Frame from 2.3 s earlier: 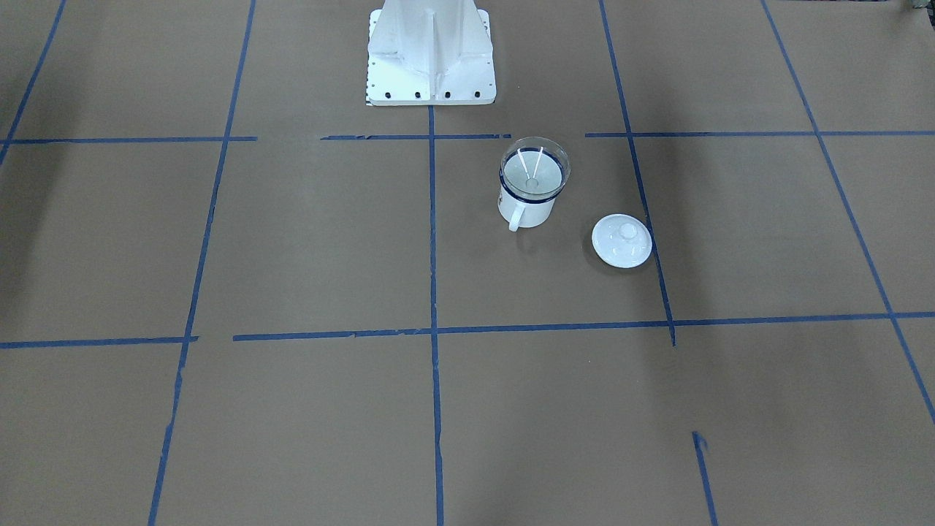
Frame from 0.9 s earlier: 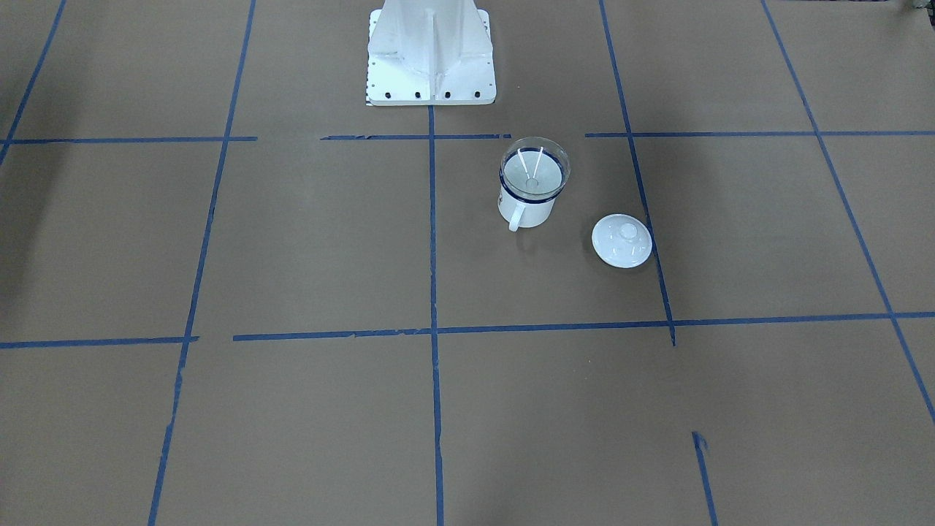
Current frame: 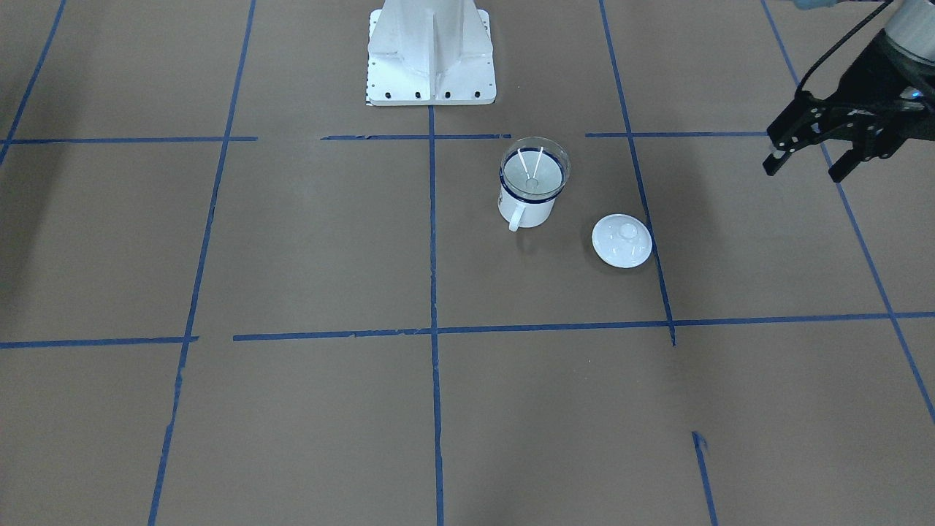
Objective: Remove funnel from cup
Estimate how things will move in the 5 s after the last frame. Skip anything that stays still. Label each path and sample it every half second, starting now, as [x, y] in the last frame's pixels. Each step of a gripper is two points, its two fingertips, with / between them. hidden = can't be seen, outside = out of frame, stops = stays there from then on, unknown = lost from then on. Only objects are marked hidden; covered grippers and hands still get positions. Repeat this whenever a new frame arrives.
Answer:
clear plastic funnel: [533, 171] [533, 171] [533, 171] [533, 171] [533, 171] [543, 163] [560, 150] [576, 138] [590, 180] [603, 243] [606, 300]
robot's left gripper: [833, 179]/[772, 172] [706, 182]/[645, 175] [636, 168]/[575, 163] [570, 169]/[515, 170] [545, 167]/[494, 167] [528, 176]/[491, 177] [509, 174]/[507, 174] [529, 146]/[526, 146] [557, 146]/[554, 146] [565, 242]/[563, 242] [599, 323]/[597, 324]

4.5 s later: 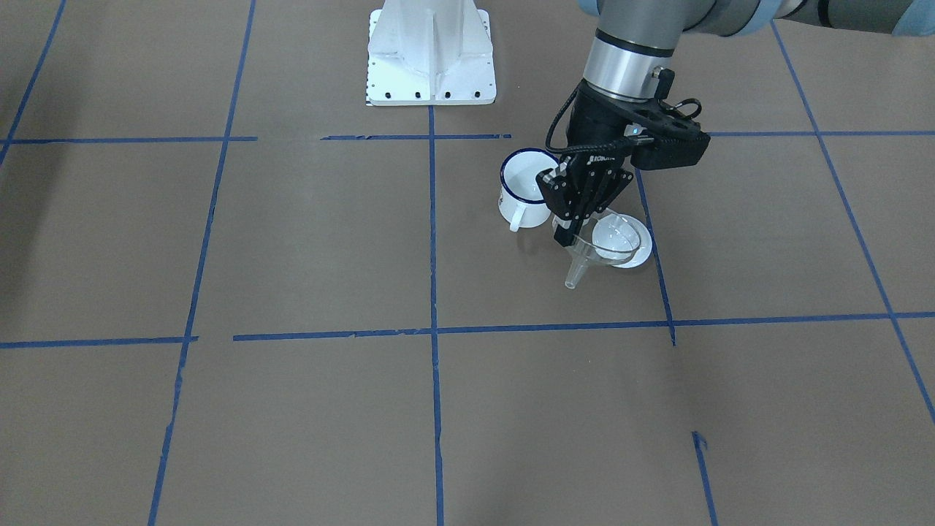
clear plastic funnel: [603, 244] [606, 301] [608, 347] [608, 360] [610, 367] stops
robot's left gripper: [565, 244]/[563, 244] [599, 324]/[598, 325] [597, 351]/[596, 351] [603, 364]/[603, 365] [609, 369]/[608, 370] [616, 355]/[601, 370] [616, 309]/[581, 318] [656, 241]/[607, 244] [667, 235]/[618, 239] [675, 232]/[627, 237] [654, 224]/[607, 228]

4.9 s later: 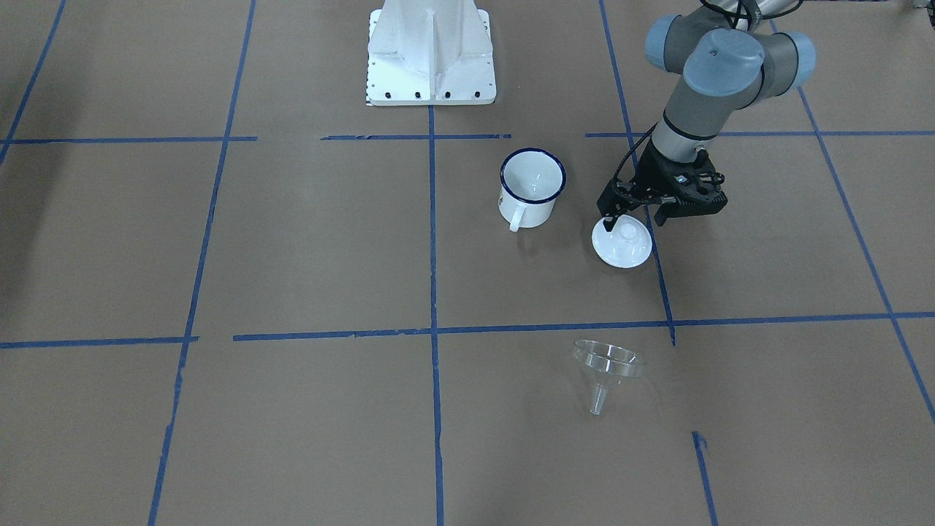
white round lid: [621, 241] [621, 241] [621, 241] [621, 241] [623, 239] [630, 231] [637, 223] [621, 198] [576, 174] [549, 167] [539, 170]
robot's left gripper: [656, 225]/[609, 229] [648, 226]/[607, 230] [645, 230]/[613, 233] [641, 231]/[614, 234] [640, 231]/[613, 234] [637, 234]/[620, 236] [648, 225]/[630, 227] [643, 183]/[622, 186] [585, 155]/[565, 159] [559, 157]/[540, 161] [553, 159]/[534, 163]

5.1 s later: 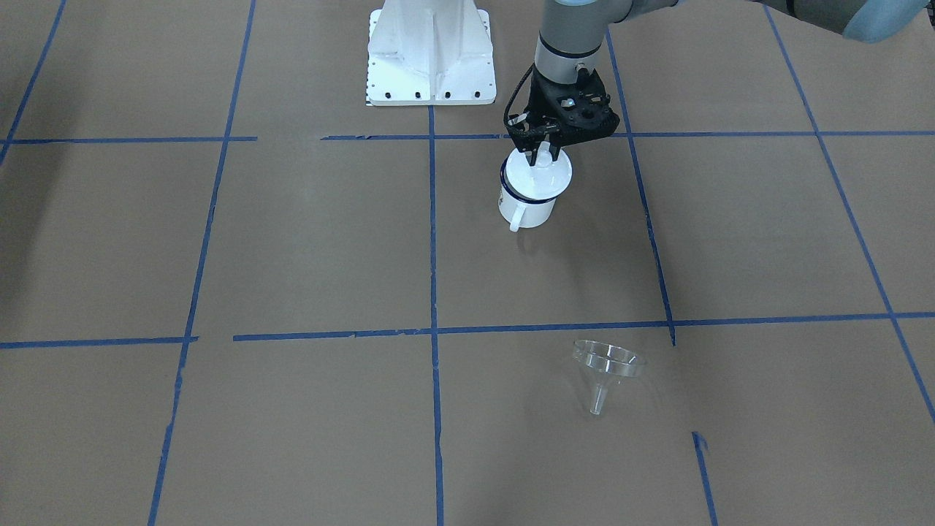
robot's left gripper: [552, 159]/[533, 163] [550, 159]/[531, 163] [547, 157]/[528, 161] [554, 153]/[517, 159] [561, 148]/[511, 157] [557, 146]/[506, 154] [532, 151]/[480, 155] [518, 171]/[467, 174] [514, 180]/[464, 182] stops

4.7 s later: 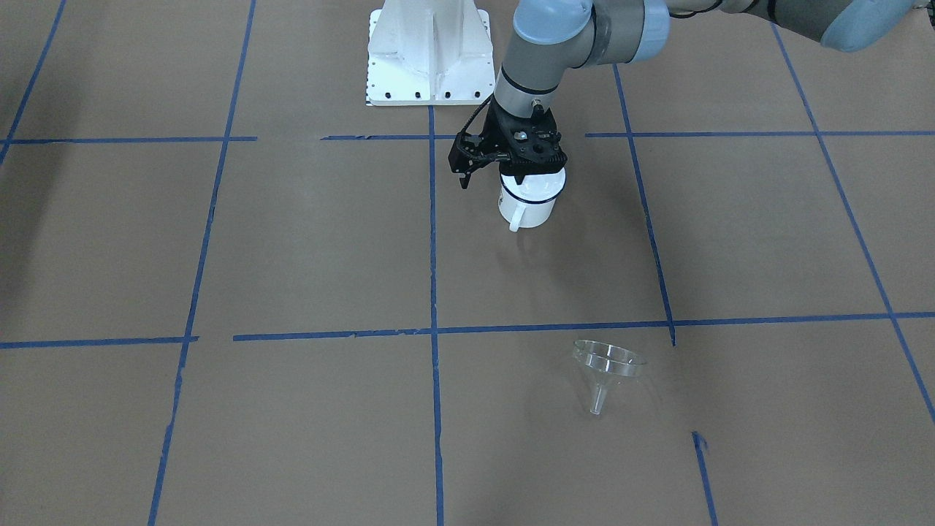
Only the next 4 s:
robot's left gripper: [516, 182]/[466, 185] [513, 176]/[463, 176] [554, 171]/[498, 165] [743, 231]/[677, 219] outside/[915, 244] outside outside stops

